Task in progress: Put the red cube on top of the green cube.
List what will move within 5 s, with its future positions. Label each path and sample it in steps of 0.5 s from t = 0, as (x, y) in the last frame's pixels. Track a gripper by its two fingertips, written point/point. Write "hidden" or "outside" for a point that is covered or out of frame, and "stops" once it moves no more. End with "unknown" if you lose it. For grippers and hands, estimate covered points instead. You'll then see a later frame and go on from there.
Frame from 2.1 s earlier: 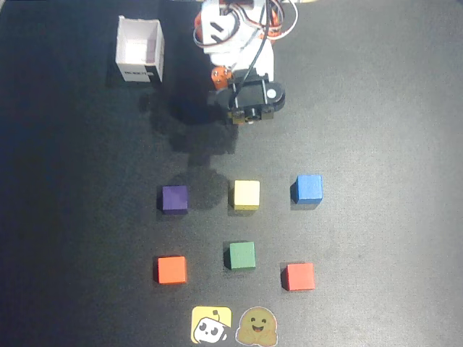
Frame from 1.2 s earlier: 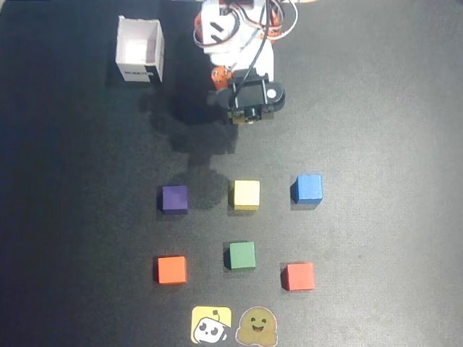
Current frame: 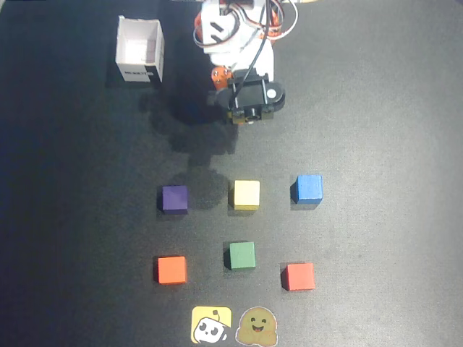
gripper: (240, 131)/(240, 129) (240, 131)/(240, 129) (240, 131)/(240, 129) (240, 131)/(240, 129) (243, 133)/(242, 128) (246, 136)/(245, 128) (258, 177)/(256, 164) (284, 232)/(280, 211) (308, 259)/(304, 237) (315, 276)/(311, 254) (316, 284)/(313, 262)

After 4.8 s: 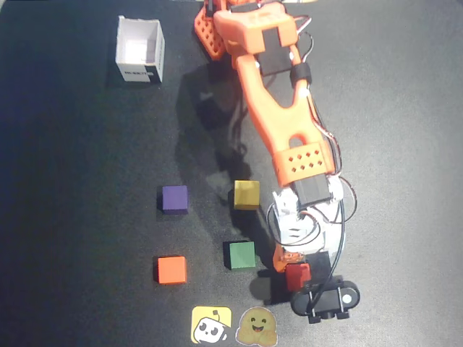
red cube: (300, 277) (300, 277) (294, 269) (289, 262) (283, 254) (250, 248) (237, 248) (239, 251) stops
gripper: (316, 283)/(313, 261) (317, 290)/(315, 269) (317, 293)/(316, 278) (315, 288)/(314, 274) (293, 271)/(294, 256) (257, 262)/(260, 248) (246, 268)/(248, 253) (246, 270)/(249, 255) (250, 272)/(252, 258) (249, 270)/(252, 255) (249, 269)/(252, 251)

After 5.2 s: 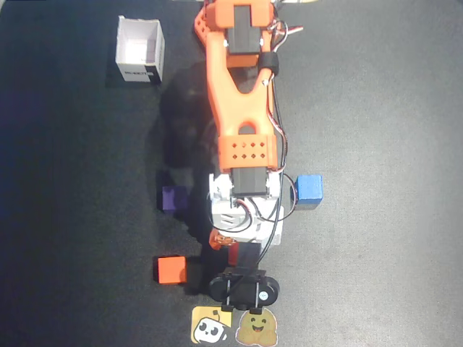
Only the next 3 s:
gripper: (249, 267)/(253, 243) (253, 262)/(257, 237) (255, 230)/(258, 214) (247, 185)/(247, 184) (245, 160)/(245, 160) (244, 131)/(244, 131) (242, 129)/(242, 129)

